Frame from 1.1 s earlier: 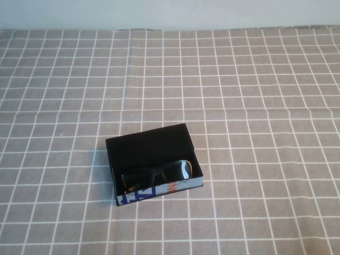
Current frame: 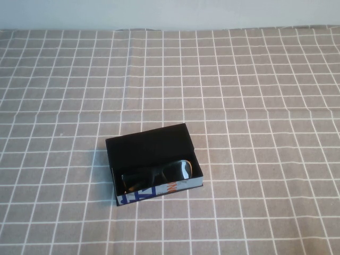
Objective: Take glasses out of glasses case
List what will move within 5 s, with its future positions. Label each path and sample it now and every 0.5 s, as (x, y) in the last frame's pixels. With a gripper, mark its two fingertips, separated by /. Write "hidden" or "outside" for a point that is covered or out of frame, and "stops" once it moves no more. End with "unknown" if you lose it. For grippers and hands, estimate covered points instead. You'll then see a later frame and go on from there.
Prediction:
black-framed glasses: (157, 176) (157, 176) (157, 176) (157, 176) (158, 179) (158, 181) (158, 181) (158, 181) (158, 180) (158, 177) (162, 126)
black glasses case with printed front: (154, 164) (154, 164) (154, 164) (154, 164) (154, 168) (155, 170) (155, 170) (155, 170) (156, 169) (157, 168) (160, 162)
robot's right gripper: outside outside outside (306, 152)/(306, 152) (205, 147)/(205, 147) (170, 165)/(169, 155) (171, 178)/(167, 163) (169, 176)/(165, 162) (169, 179)/(165, 165) (169, 177)/(167, 169) (163, 144)/(163, 140)

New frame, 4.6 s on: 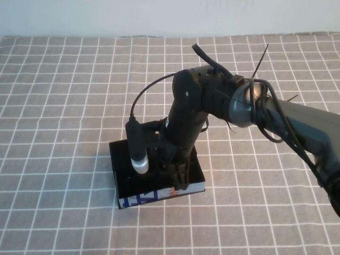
black-framed glasses: (158, 176) (163, 118) (207, 117) (247, 155) (250, 175) (251, 179) stops
black glasses case with printed front: (157, 168) (161, 161) (163, 158) stops
robot's right gripper: (169, 176)/(167, 171) (159, 132)/(159, 128) (226, 110)/(229, 108) (249, 161)/(253, 162) (247, 178)/(251, 179) (258, 180)/(275, 181) (309, 181)/(310, 181) outside outside outside outside

